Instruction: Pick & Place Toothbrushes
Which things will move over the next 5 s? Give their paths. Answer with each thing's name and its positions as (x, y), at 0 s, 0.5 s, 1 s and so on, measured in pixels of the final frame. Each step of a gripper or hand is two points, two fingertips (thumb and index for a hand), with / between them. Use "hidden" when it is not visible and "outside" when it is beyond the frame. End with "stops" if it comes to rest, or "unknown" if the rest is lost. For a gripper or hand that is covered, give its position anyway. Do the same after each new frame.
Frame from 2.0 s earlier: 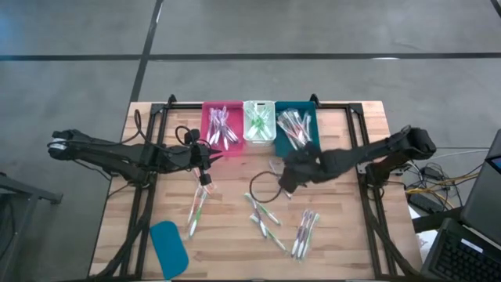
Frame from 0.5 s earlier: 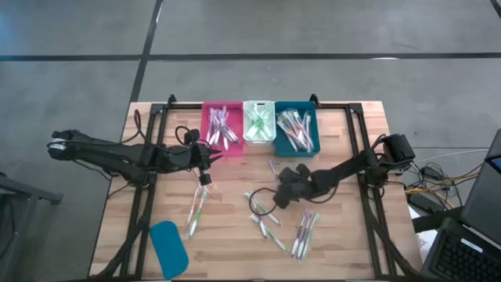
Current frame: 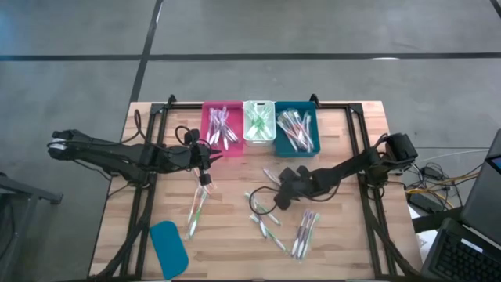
purple wrapped toothbrush: (281, 184) (281, 186) (274, 188) (268, 189) (263, 192) (260, 195) (258, 199) (255, 187) (252, 185) (249, 184) (242, 157)
robot's left gripper: (221, 151)/(222, 155) (222, 151)/(223, 155) (230, 152)/(230, 156) (236, 160)/(236, 164) (242, 166)/(242, 170) (242, 166)/(242, 174) (240, 170)/(238, 181) (240, 176)/(237, 187) (248, 172)/(245, 184) (255, 181)/(253, 187) (255, 182)/(254, 183)
robot's right gripper: (281, 191)/(282, 190) (283, 192)/(283, 192) (282, 180)/(282, 180) (268, 189)/(268, 189) (264, 192)/(264, 192) (263, 198)/(263, 197) (263, 198)/(263, 197) (255, 187)/(255, 187) (250, 182)/(250, 182) (249, 182)/(249, 182) (251, 179)/(251, 174)

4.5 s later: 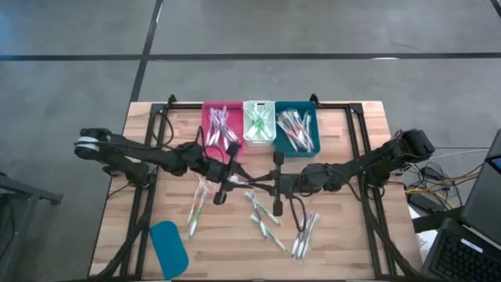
purple wrapped toothbrush: (249, 184) (242, 157) (234, 129) (226, 108) (221, 108) (223, 123) stops
robot's left gripper: (255, 181)/(253, 187) (255, 182)/(254, 183) (249, 140)/(249, 141) (226, 99)/(227, 99) (222, 107)/(223, 108) (220, 117)/(222, 118) (215, 110)/(221, 113) (212, 104)/(218, 108) (210, 142)/(214, 149) (199, 153)/(200, 162) (198, 158)/(193, 165)
robot's right gripper: (249, 182)/(249, 182) (251, 179)/(251, 174) (281, 171)/(285, 158) (305, 153)/(312, 143) (307, 153)/(314, 144) (307, 153)/(313, 144) (306, 155)/(313, 145) stops

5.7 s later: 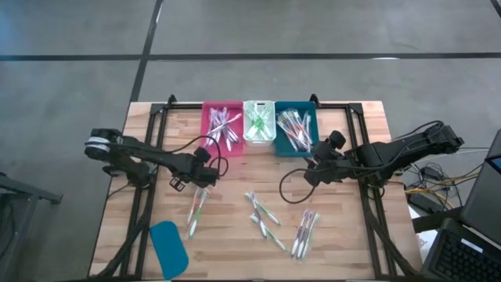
orange wrapped toothbrush: (199, 177) (199, 177) (199, 177) (200, 177) hidden hidden (272, 168) (274, 167) (275, 166) (288, 152) (296, 134)
robot's left gripper: (195, 164)/(189, 170) (196, 167)/(191, 172) (195, 168)/(195, 169) (204, 165)/(203, 165) (228, 154)/(228, 154) (256, 157)/(256, 157) (270, 160)/(269, 160) (277, 156)/(277, 155) (278, 157)/(277, 156) (268, 146)/(267, 149) (247, 140)/(249, 149)
robot's right gripper: (304, 157)/(311, 146) (304, 157)/(311, 147) (304, 157)/(311, 146) (303, 158)/(311, 146) (291, 177)/(295, 167) (280, 185)/(281, 173) (277, 182)/(278, 169) (272, 181)/(272, 171) (272, 172)/(272, 171) (284, 162)/(284, 161) (294, 142)/(294, 141)

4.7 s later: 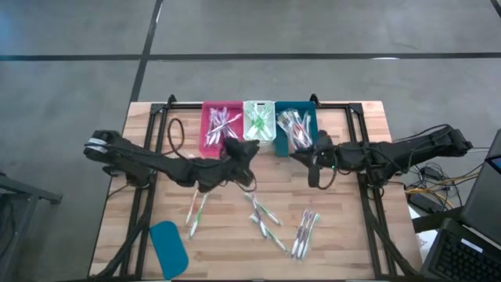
orange wrapped toothbrush: (293, 146) (298, 129) (298, 122) (297, 124) (295, 127) stops
robot's left gripper: (259, 139)/(259, 145) (242, 141)/(244, 150) (236, 147)/(238, 155) (236, 146)/(239, 154) (236, 146)/(239, 154) (236, 146)/(239, 155) (236, 147)/(238, 156) (236, 147)/(238, 156) (237, 161)/(237, 170) (243, 185)/(239, 193) (251, 197)/(246, 203)
robot's right gripper: (290, 155)/(290, 154) (296, 136)/(297, 136) (304, 128)/(304, 128) (303, 129)/(303, 129) (296, 130)/(296, 129) (290, 132)/(296, 129) (294, 144)/(300, 139) (294, 185)/(295, 179) (294, 200)/(295, 195) stops

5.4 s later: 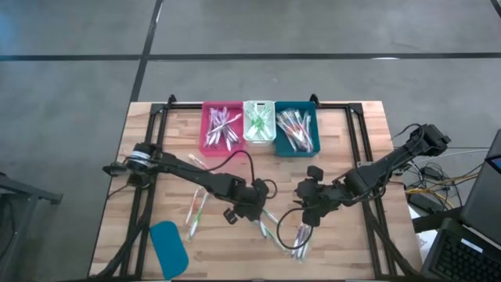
purple wrapped toothbrush: (258, 215) (258, 215) (258, 214) (254, 209) hidden (218, 125) (219, 125) stops
hand on the left: outside outside outside outside outside (185, 280)/(179, 269) (192, 276)/(181, 272) (196, 274)/(182, 273) outside outside outside
robot's left gripper: (257, 204)/(251, 210) (257, 203)/(251, 208) (253, 206)/(253, 206) (250, 200)/(249, 200) (225, 149)/(225, 149) (219, 124)/(219, 124) (214, 114)/(214, 114) (217, 118)/(215, 119) (225, 119)/(220, 124) (231, 137)/(232, 143) (234, 143)/(236, 149)
robot's right gripper: (294, 201)/(295, 192) (294, 200)/(295, 194) (294, 199)/(295, 195) (294, 199)/(295, 195) (294, 200)/(295, 194) (293, 198)/(294, 190) (291, 186)/(291, 181) (290, 182)/(291, 178) (290, 183)/(291, 177) (286, 193)/(286, 187) (275, 208)/(275, 200)

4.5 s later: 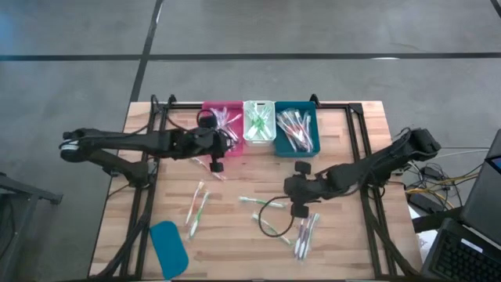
green wrapped toothbrush: (263, 202) (263, 202) (263, 197) (263, 184) (263, 171) (263, 153) (262, 125) (259, 117) stops
robot's right gripper: (286, 193)/(286, 187) (275, 208)/(275, 200) (272, 204)/(273, 195) (274, 207)/(274, 201) (275, 192)/(275, 192) (271, 155)/(271, 155) (266, 127)/(266, 127) (266, 126)/(267, 126) (263, 128)/(268, 125) (285, 149)/(292, 143) (297, 194)/(302, 188)

